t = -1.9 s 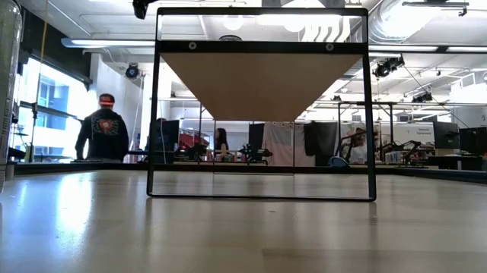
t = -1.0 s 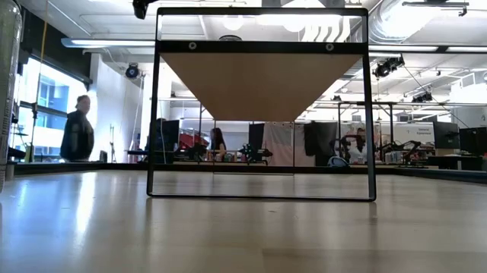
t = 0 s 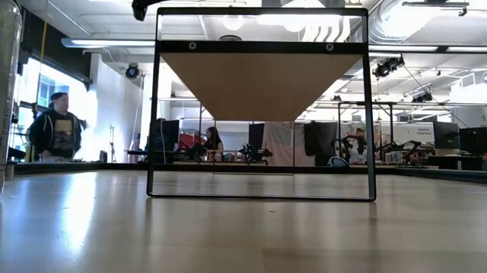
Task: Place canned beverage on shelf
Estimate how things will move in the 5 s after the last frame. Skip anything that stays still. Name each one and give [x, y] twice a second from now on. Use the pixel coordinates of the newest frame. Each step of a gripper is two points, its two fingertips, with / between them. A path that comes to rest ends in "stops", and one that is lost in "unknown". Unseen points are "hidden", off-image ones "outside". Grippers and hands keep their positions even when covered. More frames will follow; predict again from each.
silver can with red print: hidden hidden hidden hidden hidden hidden [279, 18] [277, 34] [274, 54] [274, 64] [263, 67]
robot's left gripper: outside outside outside outside outside [179, 8]/outside [180, 7]/outside [179, 12]/[181, 2] [182, 8]/outside stops
robot's right gripper: outside outside outside outside outside outside outside/[292, 4] [284, 17]/[294, 31] [271, 42]/[281, 52] [271, 44]/[282, 56] [264, 43]/[277, 56]

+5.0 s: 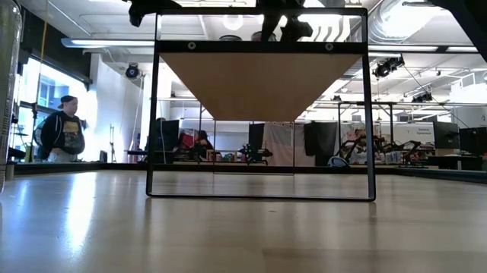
robot's right gripper: [264, 43]/[277, 56] [265, 43]/[277, 56] [279, 35]/[286, 48] [291, 19]/[297, 31] [326, 34]/[329, 53] [289, 53]/[290, 61] [282, 48]/[283, 58] [267, 52]/[267, 63] [263, 44]/[262, 55] stops

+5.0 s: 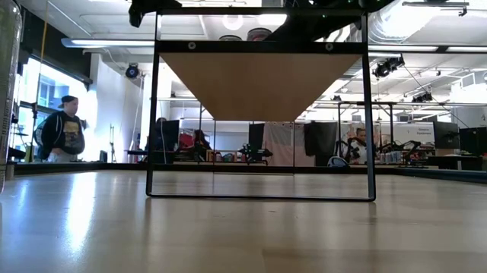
robot's left gripper: [182, 7]/outside [182, 7]/outside [182, 6]/outside [182, 6]/outside [182, 6]/outside [182, 6]/outside [182, 7]/outside [198, 47]/[198, 46] [202, 60]/[202, 60] [205, 62]/[205, 62] [210, 68]/[210, 68]
robot's right gripper: [263, 45]/[263, 55] [262, 49]/[265, 57] [260, 47]/[268, 55] [252, 49]/[263, 57] [258, 52]/[270, 58] [251, 52]/[265, 60] stops

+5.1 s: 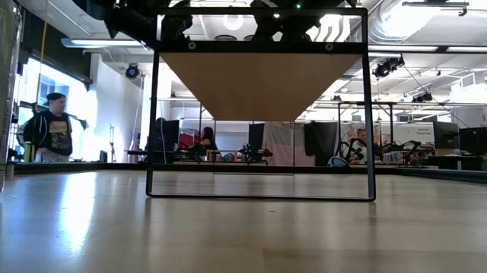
robot's left gripper: [210, 68]/[210, 68] [210, 68]/[210, 68] [210, 68]/[210, 68] [210, 67]/[210, 67] [207, 63]/[207, 63] [202, 64]/[202, 64] [194, 54]/[194, 54] [183, 37]/[183, 37] outside outside outside
robot's right gripper: [248, 53]/[262, 60] [248, 52]/[262, 60] [246, 52]/[260, 59] [244, 52]/[262, 61] [243, 50]/[264, 61] [246, 46]/[267, 58] [248, 51]/[269, 62] [280, 32]/[295, 46] [333, 7]/[340, 37] outside/[335, 15] outside/[335, 16]

